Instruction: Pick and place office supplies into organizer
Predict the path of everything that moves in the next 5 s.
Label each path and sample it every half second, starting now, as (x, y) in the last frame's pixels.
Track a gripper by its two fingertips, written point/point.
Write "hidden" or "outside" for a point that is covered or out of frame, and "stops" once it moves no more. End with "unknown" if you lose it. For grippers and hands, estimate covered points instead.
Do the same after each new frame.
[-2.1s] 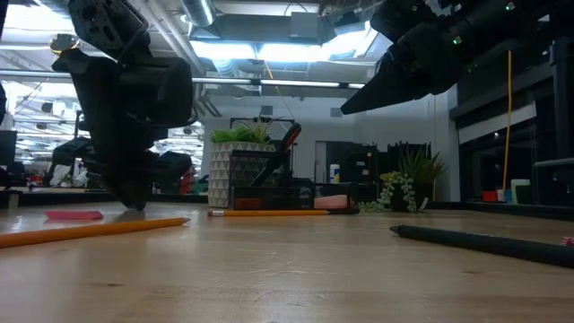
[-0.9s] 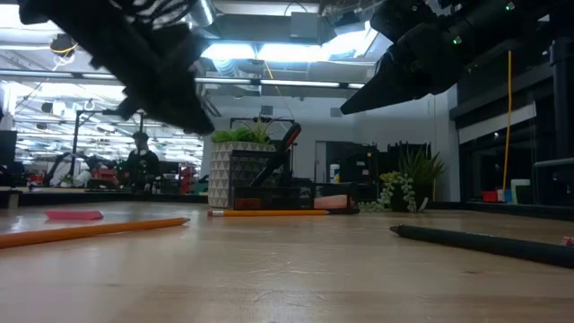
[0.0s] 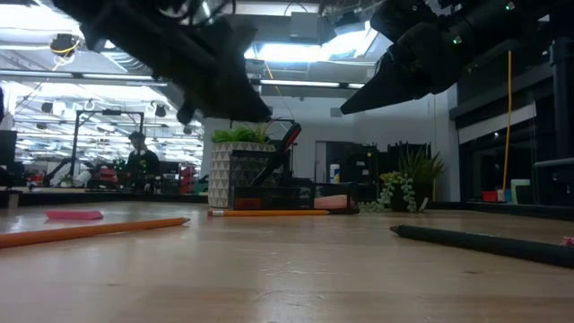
robot's left gripper: (264, 119)/(269, 116) (287, 142)/(293, 139) (268, 159)/(274, 157) (256, 178)/(263, 176) (254, 184)/(261, 183) (254, 181)/(266, 179) (274, 113)/(282, 110) (223, 41)/(224, 40) (193, 36)/(193, 36) (178, 37)/(178, 37) (168, 41)/(168, 41)
robot's right gripper: (341, 116)/(341, 116) (341, 116)/(341, 116) (343, 118)/(343, 118) (345, 122)/(345, 122) (345, 122)/(345, 122) (345, 122)/(345, 122) (345, 122)/(345, 122) (335, 97)/(335, 97) (358, 74)/(358, 75) (389, 76)/(389, 76) (421, 116)/(422, 116)

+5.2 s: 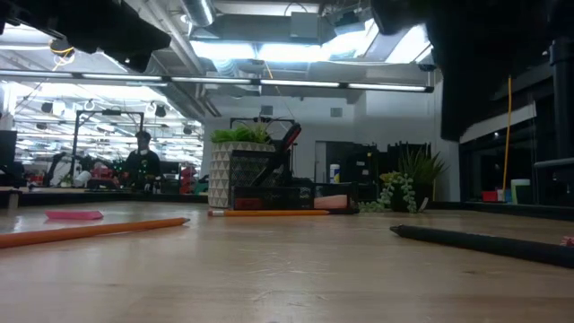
black pen: (491, 244) (491, 244) (491, 244) (491, 244) (491, 244) (488, 243) (484, 241) (445, 191) (370, 77) (333, 27) (286, 33)
robot's left gripper: (168, 41)/(168, 41) (168, 41)/(168, 41) (167, 46)/(167, 46) (166, 47)/(166, 47) (166, 49)/(166, 49) (164, 54)/(164, 54) (165, 54)/(164, 54) (165, 51)/(165, 51) (169, 34)/(169, 34) (181, 4)/(180, 2) outside
robot's right gripper: (448, 152)/(448, 153) (434, 162)/(436, 163) (432, 181)/(442, 184) (439, 200)/(449, 202) (452, 265)/(463, 256) (462, 278)/(472, 267) (462, 272)/(464, 269) (395, 198)/(396, 197) (344, 83)/(345, 83) (294, 22)/(295, 23) (265, 8)/(265, 10)

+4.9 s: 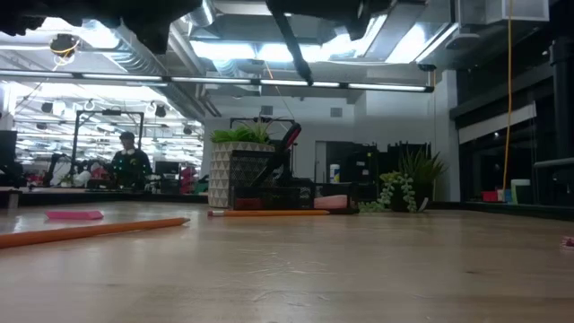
black pen: (290, 37) (269, 17) (265, 20) (265, 17) (265, 15) (260, 15) (254, 46) (254, 93) (256, 137) (265, 160) (269, 167)
robot's left gripper: outside outside outside outside outside outside (255, 31)/(256, 30) (258, 72)/(259, 71) (265, 121)/(266, 121) (265, 137)/(268, 136) (267, 114)/(270, 111)
robot's right gripper: (267, 7)/(267, 9) outside outside outside outside outside outside/(299, 2) (316, 33)/(316, 33) stops

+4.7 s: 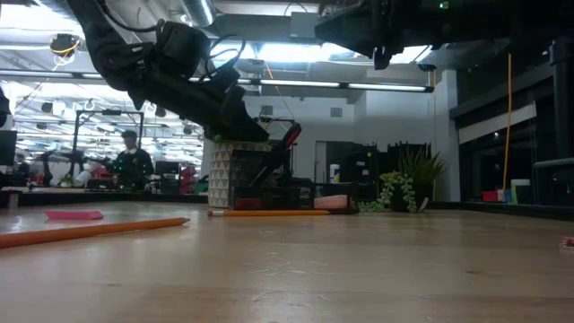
robot's left gripper: (265, 137)/(268, 135) (265, 93)/(267, 89) (219, 90)/(219, 89) (176, 92)/(175, 92) (125, 100)/(125, 100) (88, 185)/(88, 184) (124, 188)/(130, 186) (110, 219)/(117, 223) (82, 233)/(89, 239) (70, 237)/(73, 240) (86, 236)/(86, 237)
robot's right gripper: (314, 37)/(314, 37) (314, 37)/(314, 37) (314, 47)/(314, 47) (316, 43)/(316, 43) (321, 42)/(321, 42) (327, 55)/(327, 55) (328, 59)/(328, 59) stops

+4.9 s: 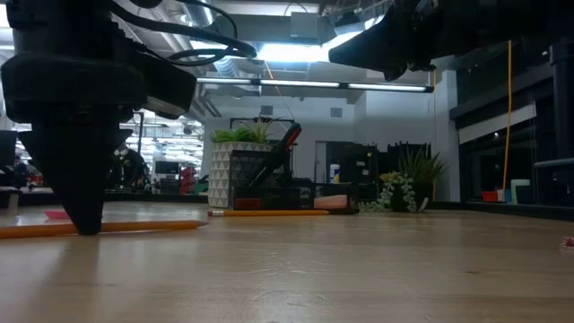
orange pencil: (84, 229) (87, 225) (105, 147) (189, 51) (242, 31) (255, 53) (256, 77) (262, 112) (265, 132) (267, 143) (268, 159)
robot's left gripper: (85, 236)/(85, 237) (96, 224)/(96, 225) (133, 149)/(132, 150) (219, 13)/(219, 12) (251, 22)/(251, 21) (260, 54)/(260, 54) (256, 69)/(256, 69) (266, 106)/(267, 105) (268, 132)/(269, 132) (267, 135)/(269, 134) (265, 119)/(267, 116)
robot's right gripper: (329, 62)/(329, 62) (329, 62)/(329, 62) (329, 62)/(329, 62) (329, 62)/(329, 62) (329, 62)/(329, 62) (327, 65)/(327, 65) (317, 72)/(317, 72) (315, 64)/(315, 64) stops

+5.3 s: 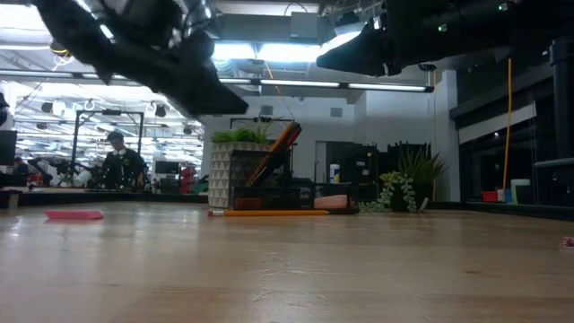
bright pink eraser: (74, 215) (74, 215) (74, 215) (74, 215) (74, 215) (74, 215) (74, 215) (74, 215) (74, 215) (100, 192) (164, 146)
robot's left gripper: (247, 110)/(248, 107) (202, 91)/(200, 88) (115, 104)/(105, 102) (68, 125)/(48, 124) (61, 171)/(37, 175) (84, 195)/(64, 200) (75, 216)/(55, 221) (76, 219)/(55, 222) (74, 219)/(66, 221) (95, 198)/(88, 199) (166, 143)/(162, 143)

